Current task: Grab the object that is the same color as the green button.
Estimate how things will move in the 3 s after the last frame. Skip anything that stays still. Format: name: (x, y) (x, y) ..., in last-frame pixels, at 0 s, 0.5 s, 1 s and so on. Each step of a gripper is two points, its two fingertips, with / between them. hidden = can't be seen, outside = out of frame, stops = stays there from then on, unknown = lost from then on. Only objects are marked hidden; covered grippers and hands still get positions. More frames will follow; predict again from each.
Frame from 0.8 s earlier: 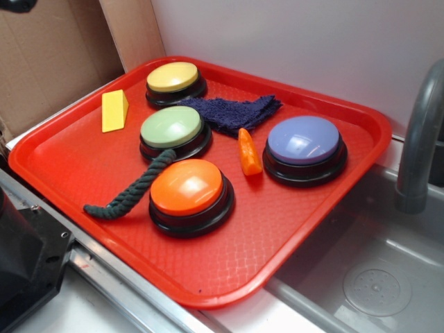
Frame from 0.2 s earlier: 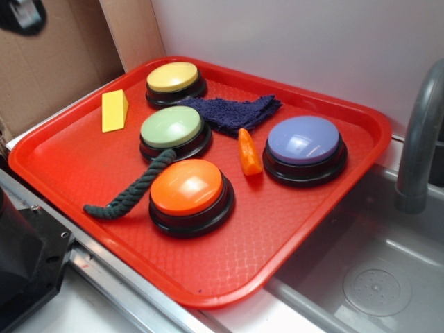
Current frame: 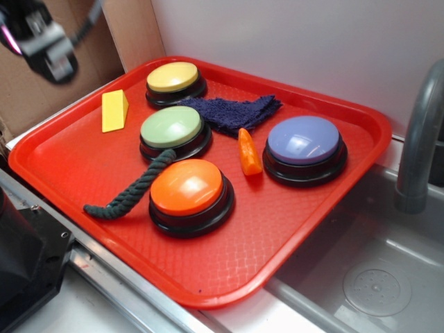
dark green rope: (133, 193) (133, 193) (131, 192) (133, 194) (132, 173) (130, 144) (129, 128)
robot's right gripper: (34, 54)/(64, 74) (102, 133)/(121, 165) (125, 173)/(140, 208) (138, 190)/(151, 225) (135, 193)/(145, 211) (119, 158)/(131, 168) (111, 68)/(129, 72)

